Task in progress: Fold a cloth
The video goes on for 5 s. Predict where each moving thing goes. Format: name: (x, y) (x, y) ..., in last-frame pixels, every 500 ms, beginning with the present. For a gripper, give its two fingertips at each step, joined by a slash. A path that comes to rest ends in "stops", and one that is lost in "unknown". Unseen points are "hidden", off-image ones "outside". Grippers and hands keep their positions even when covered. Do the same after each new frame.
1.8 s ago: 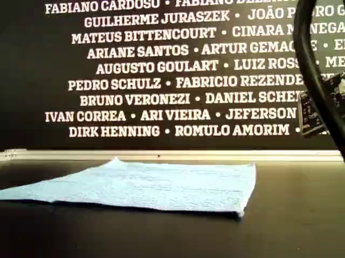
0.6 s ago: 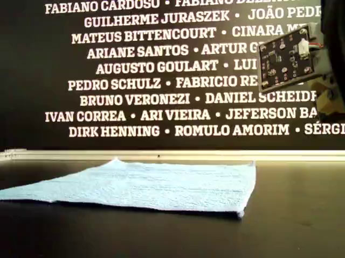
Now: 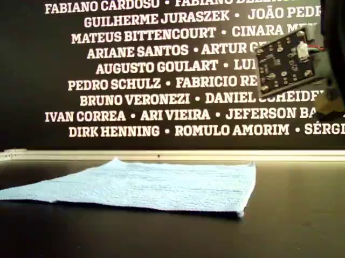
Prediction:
light blue cloth: (155, 185) (155, 185) (155, 185) (155, 185) (154, 185) (154, 185) (154, 184) (154, 185) (152, 185) (144, 181) (137, 176)
left gripper: outside outside outside (0, 202)/(3, 178) (0, 200)/(10, 174) (3, 199)/(19, 173) (9, 197)/(15, 182) (11, 196)/(10, 189) (13, 195)/(12, 189) (16, 186)/(17, 182) (20, 178)/(23, 174)
right gripper: (314, 118)/(311, 91) (287, 165)/(279, 132) (258, 198)/(251, 168) (230, 220)/(221, 193) (222, 213)/(212, 187) (220, 210)/(208, 185) (223, 209)/(217, 191) (227, 207)/(224, 196) (229, 204)/(227, 196) (225, 186)/(222, 179) (221, 168)/(217, 163)

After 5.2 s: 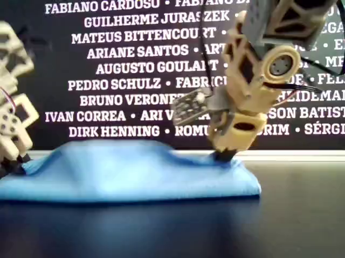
light blue cloth: (134, 175) (140, 172) (146, 169) (151, 166) (151, 170) (150, 173) stops
left gripper: (22, 174)/(25, 171) (38, 166)/(41, 163) (55, 157)/(58, 154) (71, 149)/(74, 146) (76, 153)/(80, 145) (81, 158)/(86, 144) (62, 122)/(71, 109) outside outside outside outside
right gripper: (219, 161)/(215, 156) (219, 154)/(216, 150) (220, 147)/(216, 143) (220, 141)/(217, 137) (224, 144)/(220, 137) (228, 147)/(223, 138) (240, 92)/(235, 80) outside outside (329, 109)/(324, 92) (337, 155)/(332, 132)

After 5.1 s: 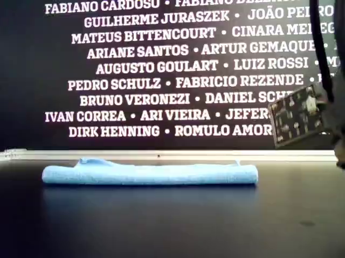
left gripper: outside outside outside (22, 181)/(38, 151) (41, 186)/(53, 159) (50, 184)/(61, 157) (58, 183)/(65, 162) (59, 184)/(58, 178) (60, 184)/(59, 180) (45, 190)/(43, 184) (29, 195)/(28, 188)
right gripper: (339, 167)/(334, 142) (317, 167)/(310, 141) (288, 176)/(282, 153) (261, 182)/(256, 162) (249, 180)/(246, 161) (244, 186)/(239, 163) (243, 185)/(238, 168) (242, 186)/(240, 178) (241, 186)/(240, 180) (248, 182)/(246, 176) (255, 177)/(253, 171)

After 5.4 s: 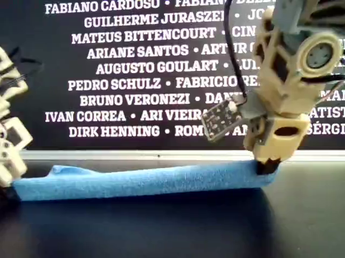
light blue cloth: (147, 181) (141, 190) (141, 193) stops
left gripper: (17, 199)/(15, 192) (3, 206)/(3, 195) (0, 207)/(0, 185) outside outside outside outside outside outside outside outside
right gripper: (260, 174)/(258, 168) (270, 199)/(267, 189) (278, 205)/(269, 187) (284, 178)/(276, 157) (297, 156)/(292, 133) (299, 124)/(295, 103) (299, 121)/(296, 100) (297, 145)/(294, 123) (294, 184)/(288, 161) (287, 197)/(277, 174) (281, 211)/(266, 188)

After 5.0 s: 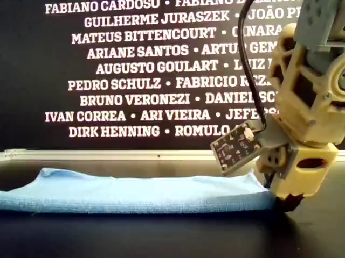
light blue cloth: (142, 194) (140, 189) (138, 184) (127, 181) (104, 182) (80, 183) (66, 185) (67, 188) stops
right gripper: (281, 211)/(266, 188) (250, 174)/(239, 158) (220, 137)/(213, 129) (176, 122)/(172, 118) (113, 139)/(109, 134) (50, 156)/(46, 150) (17, 168)/(13, 159) (28, 172)/(26, 156) (62, 99)/(60, 81) outside outside

